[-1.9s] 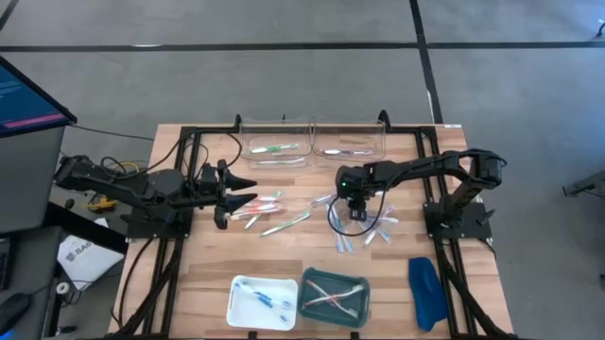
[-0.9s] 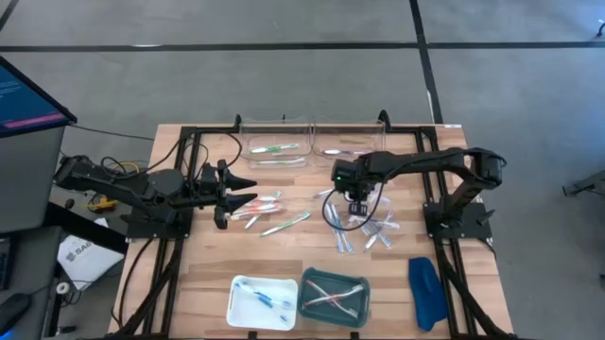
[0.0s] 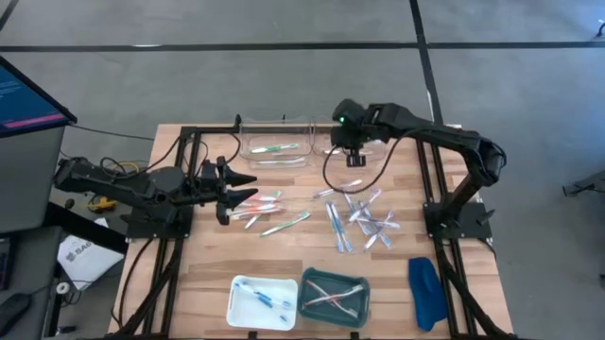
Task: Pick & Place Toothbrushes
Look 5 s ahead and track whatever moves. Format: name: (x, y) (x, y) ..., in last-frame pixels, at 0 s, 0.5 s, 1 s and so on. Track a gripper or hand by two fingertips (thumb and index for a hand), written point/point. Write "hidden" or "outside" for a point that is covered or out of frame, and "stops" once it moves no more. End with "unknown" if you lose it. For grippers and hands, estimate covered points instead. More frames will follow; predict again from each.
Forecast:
purple toothbrush: (355, 144) (351, 132) (352, 137) (350, 139) (347, 140) (346, 139) (345, 139) hidden (345, 139) stops
human hand: outside (377, 337)/(380, 331) (374, 334)/(377, 324) (370, 330)/(376, 320) (368, 328)/(376, 317) outside outside outside outside outside outside
robot's left gripper: (258, 179)/(259, 190) (264, 188)/(265, 199) (263, 198)/(262, 210) (263, 197)/(262, 209) (263, 196)/(262, 208) (263, 192)/(263, 203) (263, 191)/(263, 202) (263, 191)/(263, 203) (263, 197)/(262, 209) (263, 196)/(262, 207) (266, 187)/(267, 199)
robot's right gripper: (343, 140)/(343, 139) (339, 128)/(339, 128) (346, 142)/(346, 141) (342, 143)/(342, 139) (347, 138)/(347, 132) (349, 131)/(348, 124) (339, 147)/(339, 139) (331, 187)/(330, 180) (330, 205)/(330, 197) (341, 208)/(341, 200) (323, 197)/(323, 189)

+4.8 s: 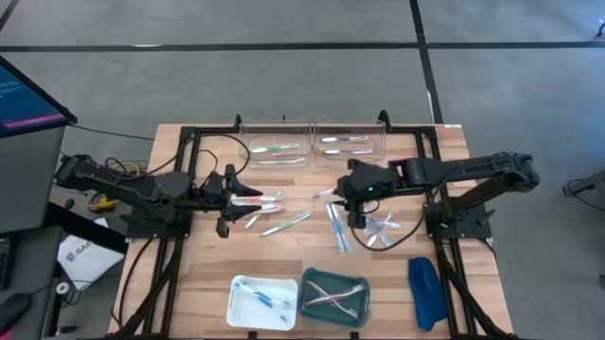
green toothbrush: (285, 224) (285, 224) (285, 224) (285, 224) (285, 224) (285, 214) (283, 191) (281, 167) stops
robot's left gripper: (263, 194)/(262, 206) (284, 182)/(286, 193) (296, 199)/(296, 208) (288, 222)/(289, 232) (286, 221)/(288, 230) (285, 224)/(286, 233) (282, 219)/(282, 220) (285, 169)/(285, 169) (276, 143)/(276, 144) (280, 159)/(280, 159) (276, 151)/(277, 157)
robot's right gripper: (332, 202)/(333, 194) (326, 195)/(326, 186) (332, 192)/(332, 184) (330, 188)/(331, 180) (327, 180)/(328, 172) (328, 180)/(328, 172) (332, 186)/(332, 178) (336, 205)/(335, 197) (337, 214)/(336, 206) stops

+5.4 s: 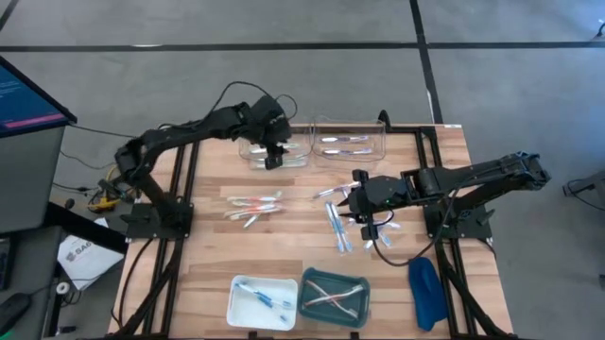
robot's left gripper: (287, 145)/(288, 154) (300, 197)/(297, 206) (292, 224)/(288, 233) (271, 203)/(272, 211) (269, 204)/(271, 211) (255, 208)/(257, 215) (252, 212)/(254, 218) (255, 212)/(257, 218) (255, 210)/(258, 217) stops
robot's right gripper: (339, 215)/(338, 207) (343, 221)/(342, 213) (337, 229)/(335, 220) stops

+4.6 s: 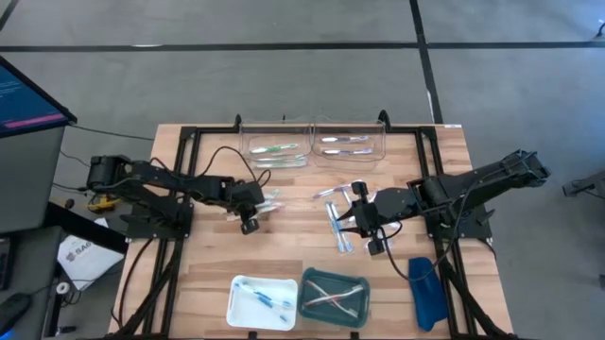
red toothbrush: (255, 212) (259, 214) (267, 221) (284, 234) (293, 246) (296, 252) (296, 249) (288, 260) (276, 270) (277, 271) (283, 267)
robot's left gripper: (256, 212)/(256, 212) (259, 212)/(259, 212) (272, 220)/(272, 220) (289, 235)/(289, 235) (300, 246)/(300, 246) (300, 255)/(300, 255) (301, 251)/(301, 251) (294, 261)/(294, 261) (274, 272)/(274, 272) (275, 274)/(275, 274) (290, 263)/(290, 263)
robot's right gripper: (339, 230)/(337, 221) (339, 230)/(337, 221) (340, 230)/(338, 222) (340, 230)/(338, 222) (336, 232)/(334, 224) (326, 240)/(324, 232) (318, 243)/(315, 235) (314, 254)/(311, 245) (301, 275)/(297, 266) (298, 281)/(294, 272) (290, 260)/(287, 250)

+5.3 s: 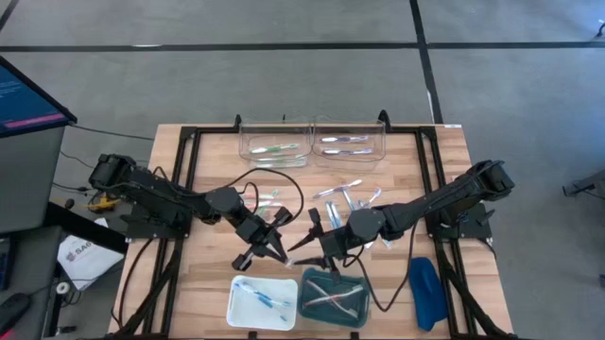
red toothbrush: (287, 263) (285, 266) (290, 261) (291, 260) (292, 259) (294, 257) (294, 253) (294, 250) (304, 251) (314, 264) (321, 283)
robot's left gripper: (289, 263)/(289, 263) (286, 266)/(286, 266) (291, 260)/(291, 260) (293, 258)/(293, 258) (294, 256)/(294, 257) (294, 257)/(294, 257) (296, 256)/(293, 260) (301, 249)/(287, 268) (294, 220)/(286, 243) (265, 177)/(268, 199) (255, 167)/(261, 188)
robot's right gripper: (292, 264)/(288, 252) (294, 271)/(287, 248) (294, 270)/(287, 247) (294, 269)/(287, 247) (293, 265)/(288, 250) (291, 259)/(290, 257) (291, 259)/(290, 257) (290, 253)/(289, 252) (302, 257)/(302, 255) (323, 257)/(323, 255) (332, 289)/(333, 287)

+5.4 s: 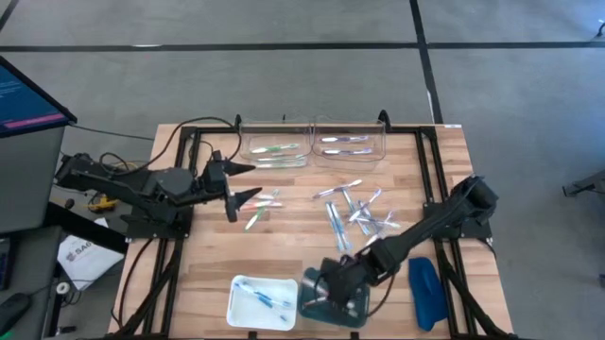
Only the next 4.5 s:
robot's left gripper: (256, 168)/(262, 187) (263, 184)/(266, 205) stops

